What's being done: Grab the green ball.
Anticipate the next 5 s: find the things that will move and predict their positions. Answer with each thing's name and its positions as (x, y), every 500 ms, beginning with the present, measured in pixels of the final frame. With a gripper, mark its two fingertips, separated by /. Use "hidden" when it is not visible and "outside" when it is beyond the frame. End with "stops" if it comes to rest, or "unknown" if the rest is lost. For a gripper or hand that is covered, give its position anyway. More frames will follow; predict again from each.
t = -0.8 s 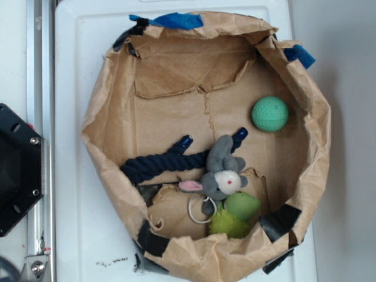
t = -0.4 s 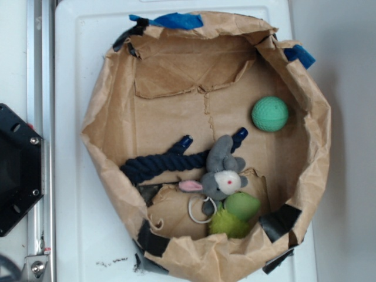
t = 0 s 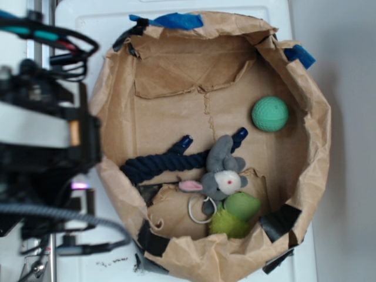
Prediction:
robot's right gripper: (83, 116)/(86, 196) (172, 95)/(177, 162) (212, 102)/(219, 165) (242, 112)/(249, 169) (248, 107)/(257, 160) (260, 101)/(270, 152) (269, 95)/(280, 146) (272, 91)/(283, 141) (273, 99)/(280, 132) (273, 103)/(278, 127) (260, 118)/(265, 142)

